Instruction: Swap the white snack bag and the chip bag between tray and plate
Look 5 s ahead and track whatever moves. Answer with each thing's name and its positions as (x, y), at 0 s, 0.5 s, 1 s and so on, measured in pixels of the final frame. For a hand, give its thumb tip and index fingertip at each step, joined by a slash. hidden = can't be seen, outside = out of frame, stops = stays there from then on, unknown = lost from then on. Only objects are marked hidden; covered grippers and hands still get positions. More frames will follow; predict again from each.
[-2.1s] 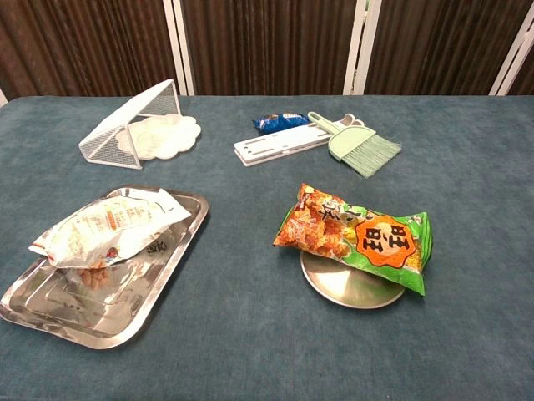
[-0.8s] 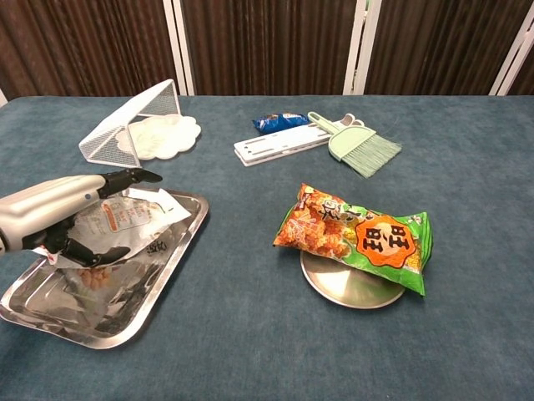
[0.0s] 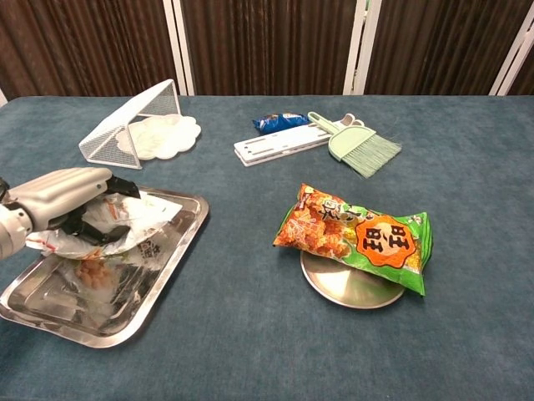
white snack bag: (103, 226) (189, 165) (253, 167) stops
green and orange chip bag: (355, 236) (355, 236) (355, 236) (355, 236) (355, 236) (353, 238) (335, 237) (264, 241) (225, 301) stops
left robot hand: (128, 228)/(139, 198) (209, 168)/(217, 142) (272, 168)/(292, 120) (294, 149)/(315, 91) (93, 161)/(125, 91) (0, 205)/(8, 132) outside outside outside outside outside
right robot hand: outside outside outside outside (481, 254)/(449, 139) (381, 259)/(365, 183) (326, 244)/(332, 222) (255, 246)/(258, 217) (235, 288)/(203, 206) (270, 237)/(240, 145) (268, 173)/(250, 104)

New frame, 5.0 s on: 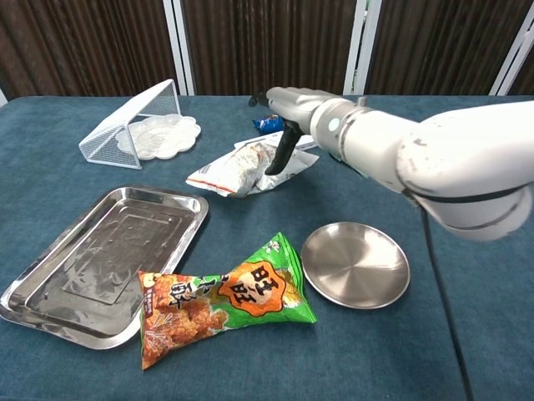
white snack bag: (252, 170) (252, 172) (273, 166) (412, 199) (389, 241) (374, 256) (375, 263) stops
green and orange chip bag: (225, 301) (225, 301) (225, 301) (225, 301) (225, 301) (225, 301) (225, 301) (225, 301) (225, 301) (223, 301) (196, 296)
left robot hand: outside outside outside outside outside outside (50, 255)/(102, 174) (124, 287)/(176, 203) (234, 336)/(287, 246) (234, 317)/(279, 240) (223, 282)/(258, 243)
right robot hand: (268, 173)/(250, 104) (235, 192)/(230, 153) (244, 173)/(242, 134) (381, 200)/(370, 155) (363, 237)/(346, 175) (392, 235)/(363, 136) outside outside outside outside outside

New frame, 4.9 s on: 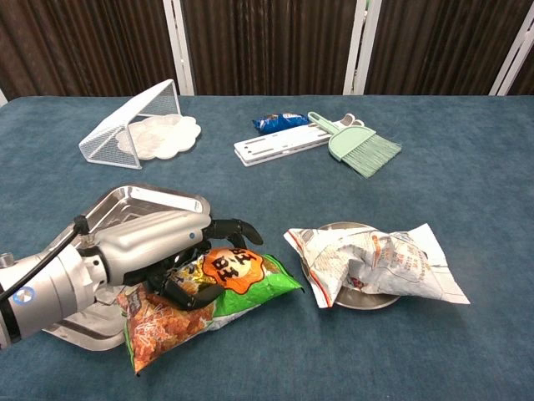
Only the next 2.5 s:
green and orange chip bag: (200, 297) (179, 292) (145, 226) (123, 234) (128, 231) (128, 231)
left robot hand: (223, 288)/(261, 242) (226, 255)/(243, 248) (189, 191)/(204, 185) (136, 216)/(171, 179) (113, 189)/(149, 116) outside

